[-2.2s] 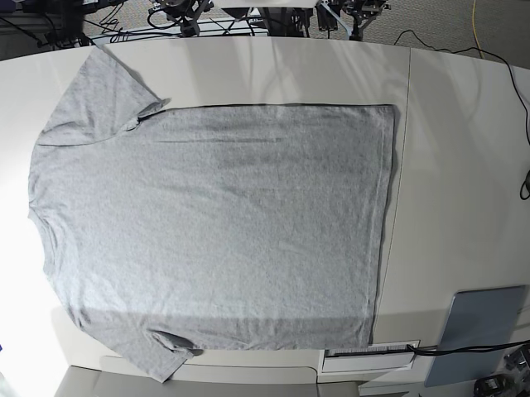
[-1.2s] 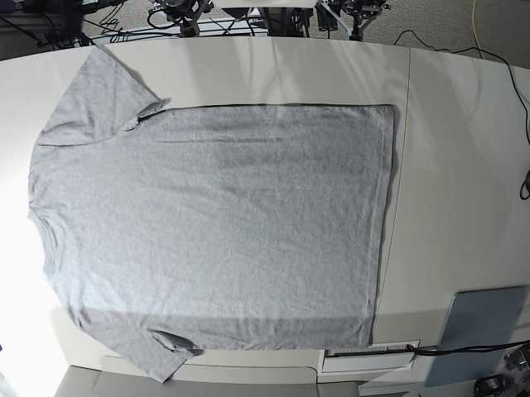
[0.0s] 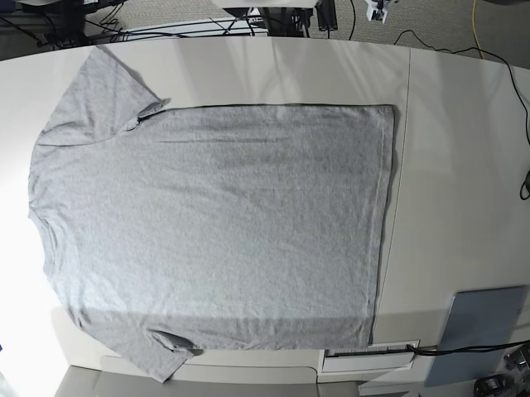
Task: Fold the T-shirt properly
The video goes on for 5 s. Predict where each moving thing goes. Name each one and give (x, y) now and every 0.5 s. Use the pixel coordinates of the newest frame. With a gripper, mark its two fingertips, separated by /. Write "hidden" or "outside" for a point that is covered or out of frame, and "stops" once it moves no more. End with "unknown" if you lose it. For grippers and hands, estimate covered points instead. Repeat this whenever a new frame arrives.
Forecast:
grey T-shirt: (204, 219) (204, 219) (204, 219) (204, 219) (204, 220) (204, 220) (204, 220) (204, 220) (204, 221) (204, 222) (207, 205)
robot's left gripper: (372, 1)/outside (401, 33)/(381, 22) (394, 108)/(378, 90) (389, 136)/(376, 118) (377, 128)/(375, 123) (376, 126)/(375, 124) (376, 126)/(375, 124) (376, 126)/(375, 124) (377, 127)/(375, 125) (376, 127)/(375, 125) (378, 104)/(377, 102)
robot's right gripper: outside outside (122, 25)/(102, 37) (91, 47)/(73, 60) (81, 71)/(65, 85) (79, 69)/(65, 91) (53, 77)/(43, 100) (67, 79)/(59, 102) (83, 97)/(75, 119) (82, 100)/(81, 102) (69, 92)/(68, 93)

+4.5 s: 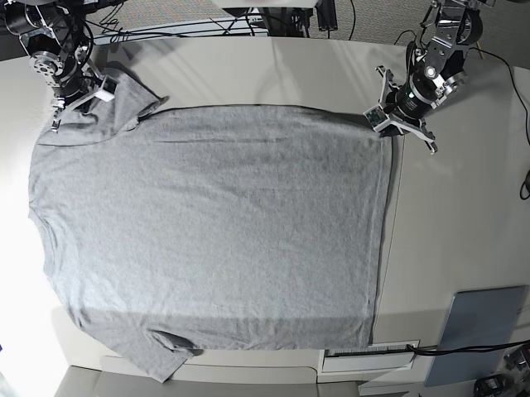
grey T-shirt: (204, 222) (207, 205) (210, 189) (212, 178) (212, 193) (211, 207) (211, 211) (212, 214) (213, 220) (213, 223) (213, 224)
robot's left gripper: (376, 127)/(375, 125) (378, 104)/(377, 102) (394, 74)/(393, 73) (396, 72)/(395, 70) (411, 126)/(409, 125) (399, 148)/(397, 147) (396, 162)/(394, 161) (400, 171)/(398, 170) (400, 172)/(398, 171) (407, 185)/(405, 184) (407, 193)/(405, 192)
robot's right gripper: (82, 100)/(81, 102) (69, 92)/(68, 93) (65, 54)/(65, 55) (62, 49)/(61, 50) (50, 109)/(49, 110) (65, 158)/(64, 159) (84, 183)/(83, 184) (96, 200)/(95, 201) (85, 215)/(84, 215) (86, 214)/(85, 214) (90, 210)/(89, 211)

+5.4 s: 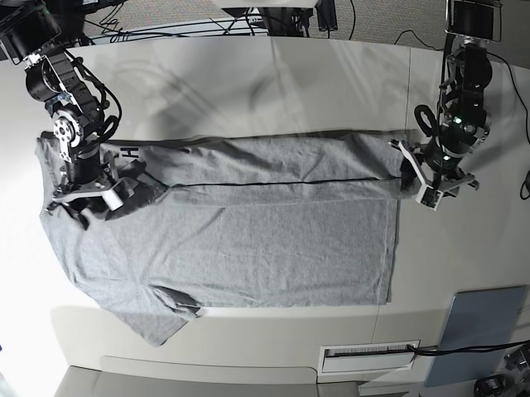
grey T-shirt: (213, 224) (213, 224) (213, 224) (213, 224) (211, 209) (209, 175) (214, 163) (214, 164) (206, 154) (217, 141) (228, 138)
robot's left gripper: (423, 202)/(404, 194) (424, 201)/(405, 193) (404, 183)/(404, 183) (390, 179)/(390, 179) (384, 153)/(384, 153) (390, 104)/(389, 104) (383, 85)/(383, 85) (383, 92)/(382, 92) (385, 90)/(385, 89) (407, 85)/(406, 85) (411, 83)/(411, 83)
robot's right gripper: (91, 212)/(78, 223) (78, 213)/(62, 223) (66, 183)/(65, 183) (72, 156)/(72, 156) (64, 131)/(63, 131) (48, 72)/(48, 72) (43, 87)/(42, 87) (46, 104)/(46, 104) (44, 68)/(43, 68) (51, 59)/(51, 59) (34, 98)/(33, 98)

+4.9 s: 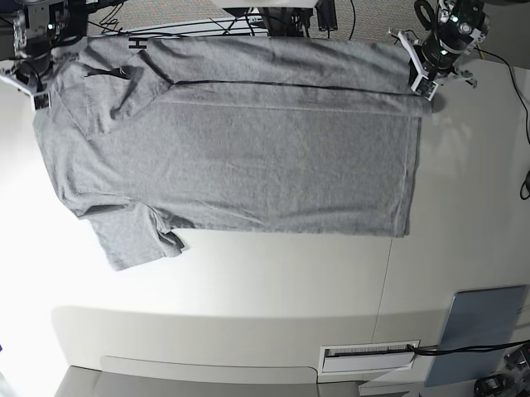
robot's left gripper: (411, 84)/(411, 83) (430, 161)/(403, 152) (422, 222)/(399, 221) (419, 228)/(398, 227) (413, 229)/(392, 229) (392, 224)/(390, 224) (391, 224)/(389, 223) (391, 224)/(389, 223) (391, 224)/(389, 223) (390, 225)/(388, 225) (394, 214)/(392, 214)
robot's right gripper: (35, 88)/(35, 88) (34, 134)/(21, 136) (47, 166)/(34, 168) (50, 161)/(36, 162) (53, 159)/(40, 160) (63, 164)/(48, 168) (89, 205)/(66, 211) (114, 232)/(93, 233) (120, 226)/(110, 227) (117, 230)/(116, 230) (83, 229)/(81, 229)

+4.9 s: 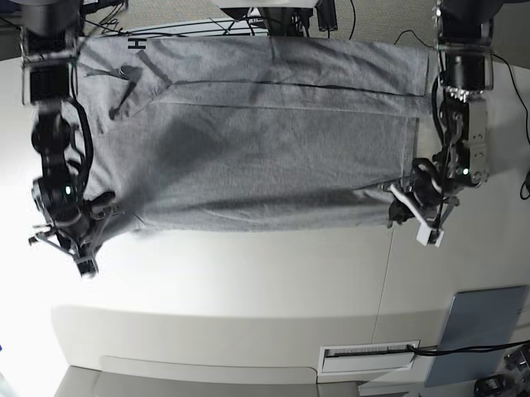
grey T-shirt: (234, 135) (237, 113) (235, 108) (234, 102) (232, 96) (234, 97) (235, 97) (237, 98) (237, 98) (249, 98) (254, 98)
robot's left gripper: (394, 221)/(392, 221) (403, 183)/(401, 182) (407, 143)/(405, 142) (408, 136)/(407, 136) (408, 136)/(407, 135) (424, 143)/(405, 138) (440, 144)/(420, 141) (435, 130)/(417, 130) (418, 124)/(407, 124) (430, 133)/(428, 133) (405, 130)/(403, 130)
robot's right gripper: (88, 241)/(86, 241) (75, 175)/(73, 176) (87, 120)/(85, 120) (89, 92)/(87, 93) (82, 89)/(81, 89) (89, 87)/(75, 93) (90, 98)/(75, 103) (90, 98)/(75, 104) (90, 98)/(75, 103) (90, 100)/(76, 105) (90, 115)/(75, 120)

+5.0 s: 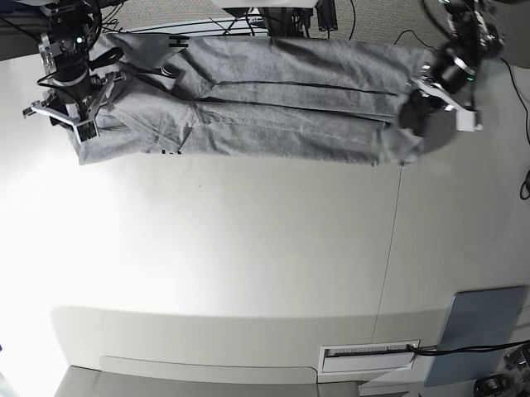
grey T-shirt: (254, 98) (219, 97) (204, 96) stops
robot's left gripper: (405, 130)/(403, 130) (265, 123)/(263, 122) (219, 128)/(216, 127) (214, 135)/(192, 117) (257, 82)/(238, 64) (201, 64)/(187, 40) (254, 150)/(234, 132) (341, 166)/(322, 156) (333, 165)/(315, 155) (325, 163)/(308, 153) (325, 164)/(308, 153)
robot's right gripper: (90, 115)/(75, 120) (85, 126)/(70, 131) (78, 126)/(63, 131) (78, 126)/(63, 131) (78, 125)/(63, 130) (78, 125)/(63, 131) (68, 128)/(53, 132) (74, 102)/(61, 103) (85, 88)/(61, 92) (92, 82)/(70, 80) (133, 87)/(111, 89)

